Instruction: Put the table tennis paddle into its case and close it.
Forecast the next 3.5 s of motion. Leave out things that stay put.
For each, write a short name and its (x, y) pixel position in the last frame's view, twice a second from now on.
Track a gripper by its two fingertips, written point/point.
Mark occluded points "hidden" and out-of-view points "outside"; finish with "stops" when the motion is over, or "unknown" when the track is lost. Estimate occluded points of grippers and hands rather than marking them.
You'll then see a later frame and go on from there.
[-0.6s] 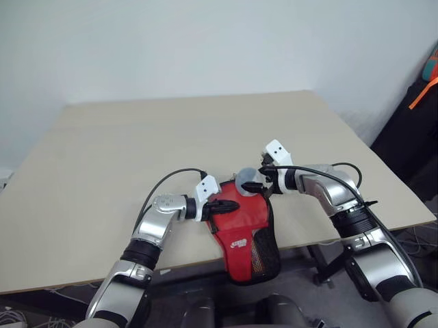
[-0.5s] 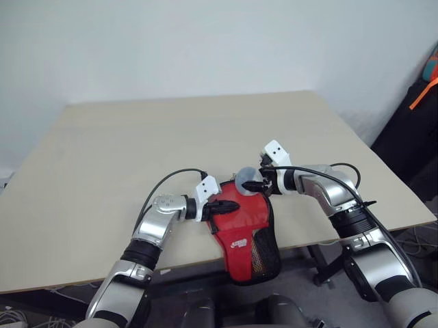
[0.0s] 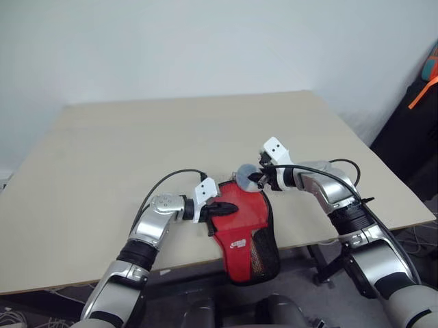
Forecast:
red and black paddle case: (244, 229) (246, 229) (248, 228) (250, 228) (252, 228) (253, 228) (250, 228) (250, 227)
gray-blue plush zipper charm: (249, 178) (271, 190) (293, 202) (308, 223) (317, 262) (325, 289) (318, 267) (315, 269)
left gripper: (238, 208)/(236, 207) (239, 209)/(237, 207) (241, 209)/(239, 208) (242, 209)/(240, 208) (242, 208)/(240, 207) (244, 208)/(242, 206) (240, 207)/(238, 206) (205, 209)/(192, 191)
right gripper: (248, 177)/(250, 176) (270, 190)/(273, 186) (293, 202)/(296, 197) (309, 225)/(312, 216) (320, 264)/(319, 252) (331, 293)/(328, 279) (322, 225)/(335, 250) (290, 192)/(296, 168)

